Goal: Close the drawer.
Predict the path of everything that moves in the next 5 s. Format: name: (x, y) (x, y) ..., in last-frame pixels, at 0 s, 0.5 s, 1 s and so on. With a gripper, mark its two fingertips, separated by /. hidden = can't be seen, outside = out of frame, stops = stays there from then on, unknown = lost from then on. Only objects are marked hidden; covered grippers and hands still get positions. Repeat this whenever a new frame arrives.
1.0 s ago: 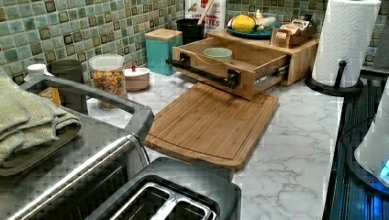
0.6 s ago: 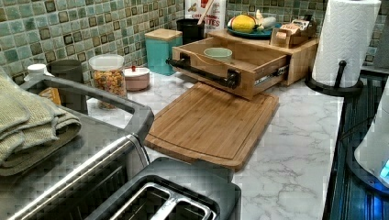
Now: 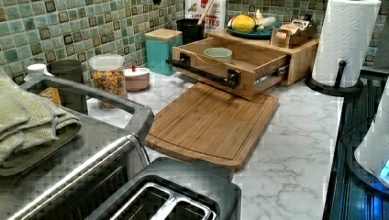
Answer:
wooden drawer with black handle: (230, 65) (230, 65) (230, 65) (230, 65) (230, 65) (230, 65) (233, 64) (240, 61) (248, 59) (255, 56) (260, 54)
black robot gripper: (156, 5)/(159, 5) (160, 28)/(163, 28) (164, 50)/(167, 50) (168, 73)/(172, 72) (175, 81)/(179, 79) (179, 82)/(183, 81) (185, 79)/(189, 78) (198, 74)/(201, 73) (210, 70)/(214, 69) (221, 66)/(225, 64) (229, 63)/(232, 62)

